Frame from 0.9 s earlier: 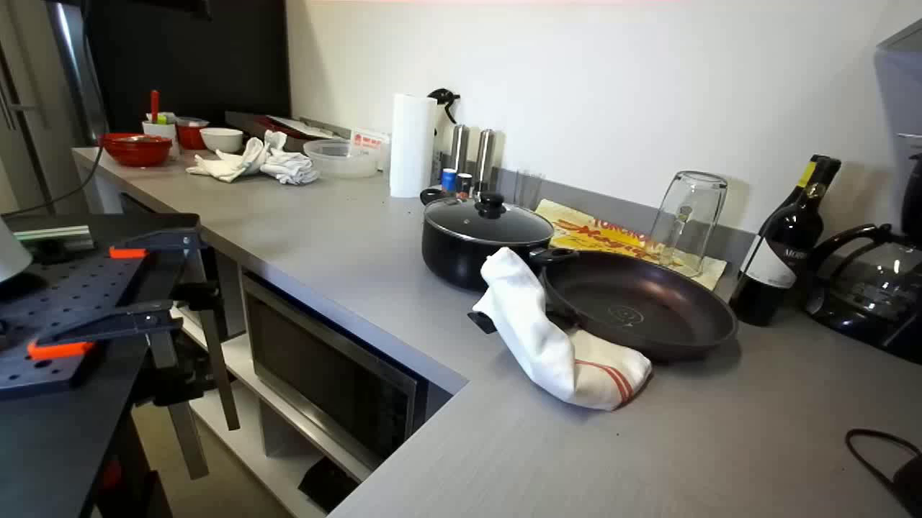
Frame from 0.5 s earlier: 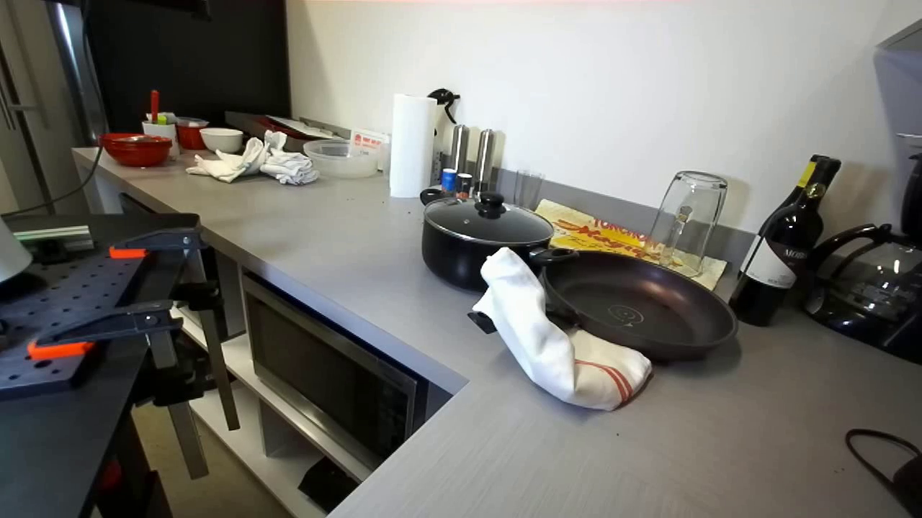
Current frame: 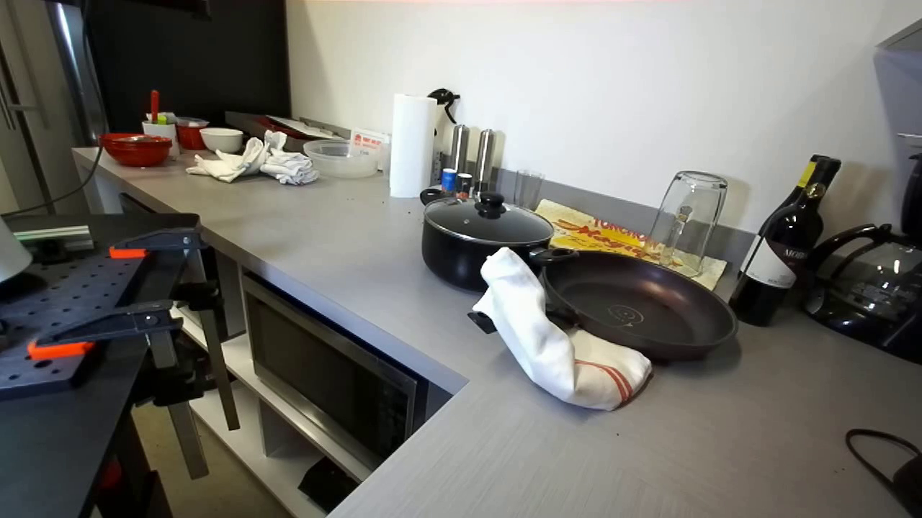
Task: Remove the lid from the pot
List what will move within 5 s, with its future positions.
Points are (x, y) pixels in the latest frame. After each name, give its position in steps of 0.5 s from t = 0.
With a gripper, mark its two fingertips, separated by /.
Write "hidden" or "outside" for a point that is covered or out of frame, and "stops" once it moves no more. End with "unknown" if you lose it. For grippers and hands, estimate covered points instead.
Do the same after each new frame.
gripper: outside outside (379, 34)/(355, 20) (430, 75)/(407, 69) (467, 109)/(444, 104) (483, 143)/(461, 134) (488, 169)/(466, 158) (491, 188)/(469, 176) (495, 200)/(474, 187) (494, 210)/(475, 198) (491, 210)/(480, 202)

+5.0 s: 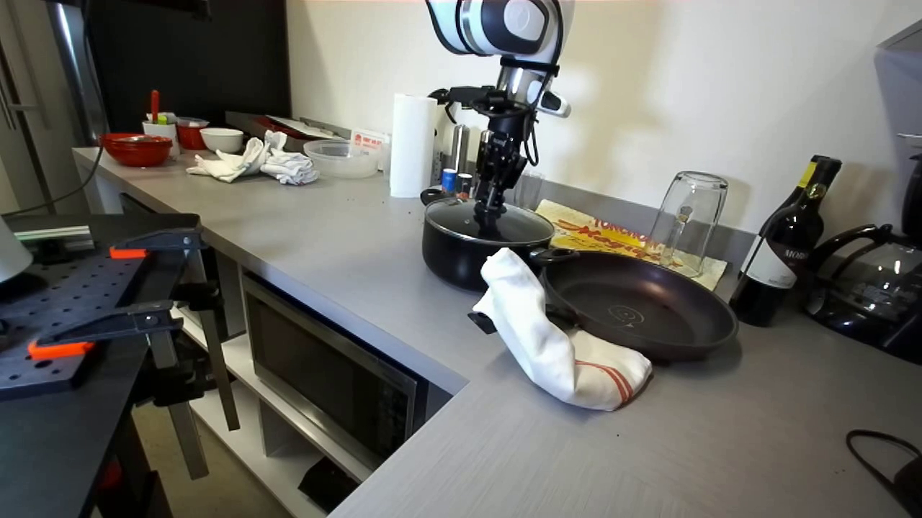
glass pot lid with black knob: (488, 220) (487, 212) (467, 174) (425, 156) (388, 160) (368, 175) (362, 201) (359, 211) (357, 217) (356, 233) (357, 236)
gripper: (491, 210)/(480, 202) (490, 202)/(479, 196) (474, 157)/(462, 153) (429, 140)/(416, 137) (389, 146)/(376, 143) (370, 161)/(358, 157) (364, 191)/(352, 185) (360, 202)/(348, 196) (360, 206)/(349, 200) (358, 224)/(347, 217) (364, 223)/(349, 214)

